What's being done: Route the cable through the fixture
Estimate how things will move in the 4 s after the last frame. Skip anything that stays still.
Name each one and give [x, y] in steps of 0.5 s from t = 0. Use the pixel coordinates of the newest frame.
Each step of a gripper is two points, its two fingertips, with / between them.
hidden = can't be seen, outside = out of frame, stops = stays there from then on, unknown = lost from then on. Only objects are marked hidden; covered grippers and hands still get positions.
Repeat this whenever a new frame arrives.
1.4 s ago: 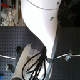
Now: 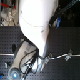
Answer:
white cable: [39, 60] [39, 60] [39, 60] [39, 59] [39, 59] [39, 58] [39, 58] [39, 57] [39, 56]
robot's right gripper: [26, 38]/[26, 37] [24, 36]/[25, 35] [26, 35]/[26, 34] [27, 33]/[27, 33] [25, 33]/[25, 32] [25, 32]/[25, 31] [25, 31]/[25, 30] [22, 30]/[22, 29] [22, 29]/[23, 29]

